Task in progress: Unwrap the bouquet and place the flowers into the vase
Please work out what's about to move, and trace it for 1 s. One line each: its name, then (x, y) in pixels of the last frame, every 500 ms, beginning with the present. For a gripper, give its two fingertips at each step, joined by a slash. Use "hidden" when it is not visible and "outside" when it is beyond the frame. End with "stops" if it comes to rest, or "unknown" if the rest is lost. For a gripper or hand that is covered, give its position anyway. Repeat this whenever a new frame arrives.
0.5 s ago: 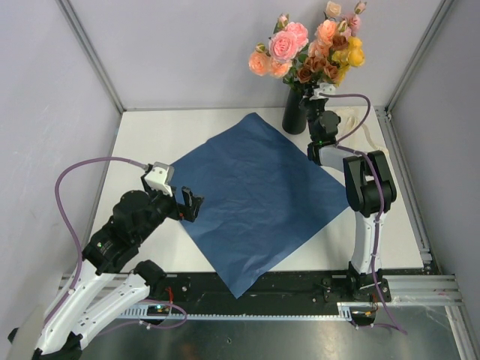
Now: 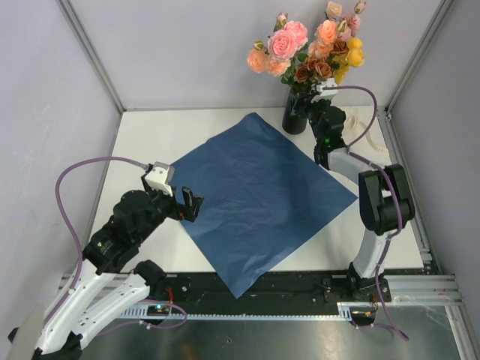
robot's left gripper: (177, 188)/(203, 196) (176, 188)/(202, 196) (168, 175)/(195, 183)
robot's right gripper: (292, 94)/(311, 91) (292, 130)/(316, 131) (311, 173)/(336, 174)

